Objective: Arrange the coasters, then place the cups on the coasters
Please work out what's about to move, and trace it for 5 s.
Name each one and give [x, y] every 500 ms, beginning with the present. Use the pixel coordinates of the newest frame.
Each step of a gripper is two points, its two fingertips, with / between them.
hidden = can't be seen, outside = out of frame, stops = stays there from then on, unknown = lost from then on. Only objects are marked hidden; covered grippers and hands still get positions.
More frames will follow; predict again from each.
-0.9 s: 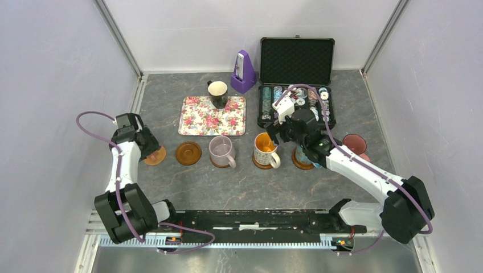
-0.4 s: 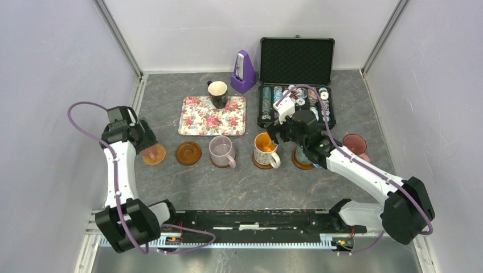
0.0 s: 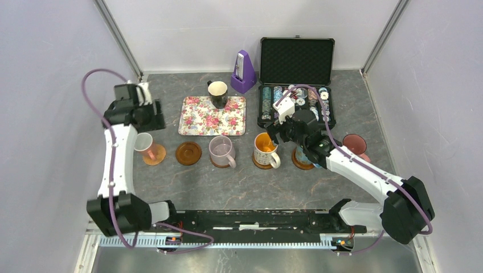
black mug with cream interior: [218, 94] [218, 94] [218, 94] [218, 94] [219, 95] [221, 96] [225, 98] [215, 100] [190, 102] [174, 124] [177, 137]
robot's left gripper: [147, 128]/[165, 125] [188, 83]/[199, 93] [197, 77]/[198, 92] [207, 70]/[206, 87] [212, 78]/[209, 92] [212, 88]/[210, 97] [216, 93]/[215, 102] [215, 100]/[215, 103] [190, 112]/[193, 114] [173, 137]/[176, 136] [181, 157]/[184, 155]
robot's right gripper: [268, 131]/[286, 118] [271, 121]/[290, 109] [272, 123]/[290, 110] [273, 123]/[291, 111] [277, 122]/[295, 110] [277, 121]/[296, 111] [276, 122]/[295, 111] [276, 122]/[294, 111] [277, 121]/[296, 111] [279, 126]/[298, 115] [279, 128]/[297, 117]

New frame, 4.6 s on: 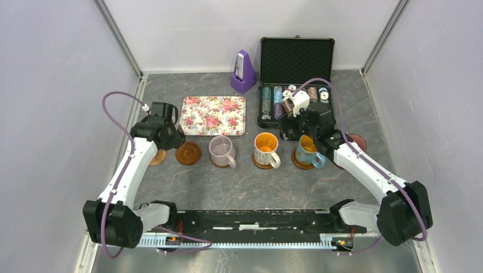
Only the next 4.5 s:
black mug with cream interior: [173, 132] [178, 139] [184, 145] stops
robot's left gripper: [174, 145]/[178, 143] [184, 154]/[187, 152] [184, 155]/[188, 154] [185, 157]/[188, 156] [182, 158]/[190, 155] [176, 158]/[196, 150] [176, 154]/[197, 147] [158, 138]/[181, 131] [159, 84]/[180, 78] [163, 85]/[182, 81]
robot's right gripper: [279, 127]/[297, 116] [278, 128]/[297, 117] [278, 128]/[296, 117] [278, 129]/[295, 118] [278, 130]/[295, 119] [278, 130]/[295, 119] [277, 131]/[295, 119] [276, 130]/[294, 118] [277, 107]/[295, 95] [322, 90]/[343, 83]

